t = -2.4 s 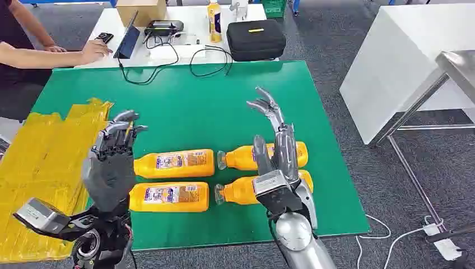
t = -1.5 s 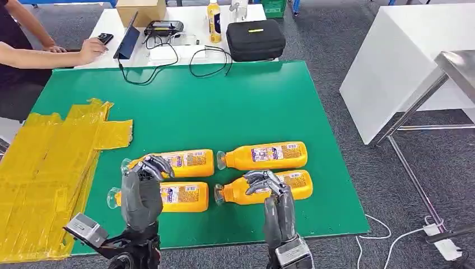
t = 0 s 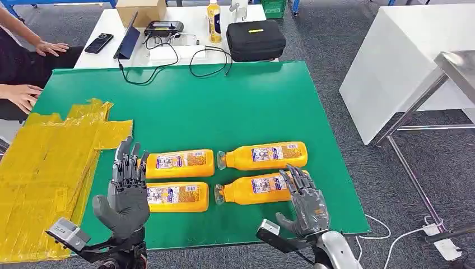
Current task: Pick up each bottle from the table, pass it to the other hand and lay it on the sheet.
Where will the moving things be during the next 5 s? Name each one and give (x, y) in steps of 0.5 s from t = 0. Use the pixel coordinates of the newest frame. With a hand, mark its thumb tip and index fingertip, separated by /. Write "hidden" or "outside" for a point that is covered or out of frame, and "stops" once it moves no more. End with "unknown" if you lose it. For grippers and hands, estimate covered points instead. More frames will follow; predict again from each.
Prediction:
orange detergent bottle: (265, 187) (265, 187) (265, 187) (265, 187) (265, 188) (265, 189) (266, 189) (255, 179) (236, 168) (206, 156) (178, 151)
left robot hand: (99, 198)/(121, 143) (94, 198)/(117, 143) (94, 197)/(117, 143) (93, 196)/(116, 143) (92, 196)/(115, 143) (90, 197)/(115, 143) (89, 197)/(114, 143) (97, 197)/(98, 154) (110, 197)/(95, 159) (132, 197)/(112, 157) (150, 198)/(125, 155)
right robot hand: (278, 215)/(281, 171) (292, 217)/(292, 174) (294, 211)/(292, 169) (292, 208)/(287, 168) (290, 207)/(286, 169) (289, 206)/(286, 171) (288, 205)/(285, 172) (277, 202)/(284, 164) (260, 196)/(272, 155) (233, 187)/(244, 146) (207, 182)/(216, 142)
human hand on the left: (36, 88)/(43, 92) (33, 93)/(39, 97) (36, 102)/(37, 108) (36, 103)/(37, 111) outside outside outside outside outside outside outside
human hand on the right: (44, 56)/(59, 56) (62, 55)/(77, 48) (74, 61)/(82, 51) (75, 58)/(83, 52) stops

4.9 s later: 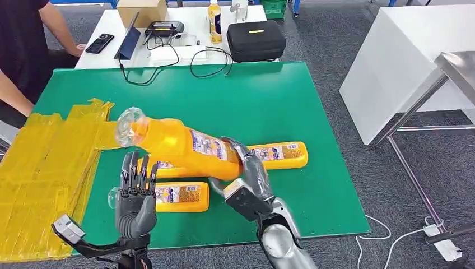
orange detergent bottle: (182, 147) (161, 165) (139, 183) (135, 187) (137, 188) (132, 189) (95, 186) (65, 181) (50, 183) (45, 192) (47, 196)
left robot hand: (150, 198)/(126, 155) (148, 198)/(122, 158) (147, 199)/(119, 161) (145, 200)/(120, 164) (148, 199)/(125, 165) (148, 199)/(122, 166) (118, 197)/(87, 162) (97, 190)/(61, 158) (85, 188)/(54, 159) (72, 196)/(57, 166) (76, 198)/(61, 168)
right robot hand: (211, 179)/(221, 139) (193, 194)/(197, 156) (175, 208)/(172, 172) (169, 212)/(164, 177) (168, 213)/(164, 178) (170, 215)/(168, 179) (171, 217)/(175, 172) (176, 215)/(181, 168) (180, 210)/(179, 168) (175, 213)/(173, 171) (173, 215)/(170, 173)

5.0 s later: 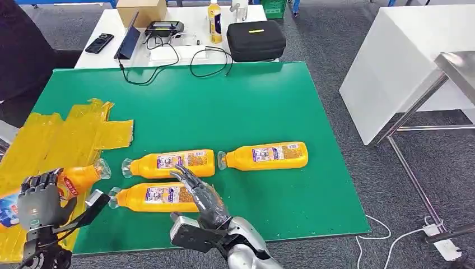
orange detergent bottle: (46, 196) (60, 185) (64, 185) (65, 187) (65, 187) (65, 186) (63, 107) (74, 58) (84, 53) stops
orange detergent bottle: (160, 197) (160, 197) (160, 197) (160, 197) (160, 197) (160, 197) (158, 203) (155, 203) (154, 195) (155, 184) (156, 170)
left robot hand: (75, 198)/(61, 169) (92, 196)/(66, 164) (96, 193)/(68, 163) (70, 193)/(49, 163) (34, 195)/(24, 164) (0, 196)/(0, 164) (0, 189)/(0, 154) (0, 188)/(0, 146) (0, 200)/(0, 152) (17, 212)/(17, 166) (50, 219)/(50, 179)
right robot hand: (173, 215)/(170, 173) (171, 214)/(169, 174) (171, 214)/(168, 174) (169, 215)/(170, 177) (165, 215)/(171, 180) (162, 216)/(174, 183) (168, 219)/(180, 186) (170, 220)/(181, 188) (172, 215)/(182, 183) (178, 210)/(185, 173) (183, 204)/(188, 160)
human hand on the left: outside outside outside outside outside (51, 171)/(41, 188) (60, 106)/(69, 123) (72, 64)/(86, 78) (53, 86)/(58, 97) outside outside
human hand on the right: outside outside outside outside outside (26, 43)/(35, 45) outside (38, 54)/(47, 56) stops

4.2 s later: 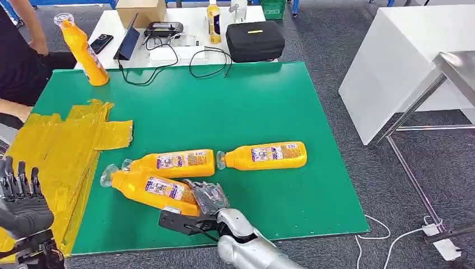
orange detergent bottle: (155, 191) (155, 178) (156, 164) (132, 185) (122, 195) (110, 202) (99, 209) (95, 202) (92, 192) (90, 181) (71, 179)
left robot hand: (0, 208)/(0, 160) (33, 215)/(33, 172) (65, 223)/(65, 184) (79, 214)/(76, 181) (79, 213)/(73, 184) (94, 214)/(88, 180) (108, 215)/(103, 176) (113, 207)/(101, 172) (116, 196)/(96, 169) (118, 185)/(91, 165) (94, 187)/(76, 158)
right robot hand: (175, 213)/(183, 180) (180, 207)/(186, 167) (185, 201)/(190, 155) (166, 216)/(168, 172) (158, 223)/(160, 180) (149, 230)/(150, 187) (140, 236)/(140, 193) (141, 230)/(143, 185) (145, 220)/(149, 172) (149, 210)/(156, 159) (183, 182)/(192, 138)

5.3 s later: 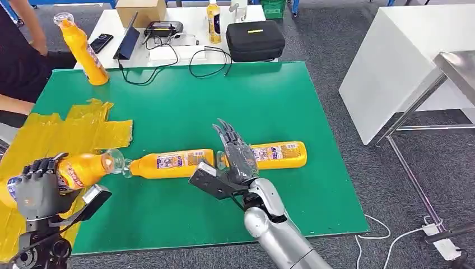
orange detergent bottle: (59, 178) (64, 185) (72, 188) (84, 178) (78, 191) (77, 187) (42, 169) (23, 119) (20, 74) (57, 53) (57, 53)
left robot hand: (80, 189)/(67, 154) (83, 197)/(66, 160) (87, 203)/(66, 165) (78, 205)/(52, 168) (21, 218)/(2, 171) (0, 212)/(12, 165) (0, 210)/(18, 166) (0, 210)/(17, 166) (0, 209)/(17, 165) (0, 207)/(16, 163) (0, 200)/(22, 159)
right robot hand: (203, 165)/(213, 125) (206, 165)/(215, 127) (208, 165)/(217, 130) (208, 166)/(216, 131) (218, 167)/(228, 130) (263, 157)/(278, 120) (285, 149)/(301, 114) (277, 151)/(290, 117) (271, 154)/(282, 122) (276, 165)/(286, 138) (281, 171)/(286, 144)
human hand on the left: outside outside outside outside (31, 100)/(36, 108) (57, 156)/(47, 162) (26, 151)/(12, 158) (16, 104)/(24, 120) (20, 66)/(43, 86) (52, 64)/(62, 74) (39, 73)/(43, 79)

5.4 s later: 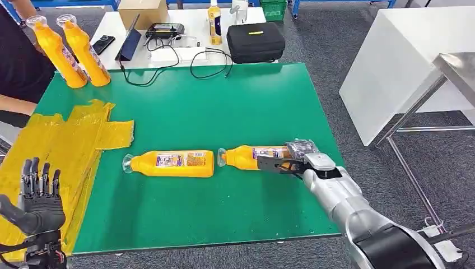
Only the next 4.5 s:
orange detergent bottle: (263, 158) (279, 152) (251, 157) (202, 159) (177, 156) (157, 159) (118, 178) (94, 202) (86, 213) (88, 212)
left robot hand: (1, 196)/(27, 161) (27, 213)/(53, 177) (79, 206)/(84, 170) (119, 194)/(104, 155) (132, 190)/(108, 149) (136, 188)/(107, 147) (138, 190)/(99, 149) (125, 206)/(87, 166) (118, 213)/(84, 181) (118, 213)/(87, 188)
right robot hand: (282, 170)/(286, 143) (289, 177)/(297, 146) (253, 188)/(268, 152) (210, 192)/(224, 152) (193, 190)/(204, 150) (180, 192)/(188, 153) (154, 206)/(156, 168) (139, 226)/(139, 187) (135, 235)/(133, 196) (136, 236)/(133, 196)

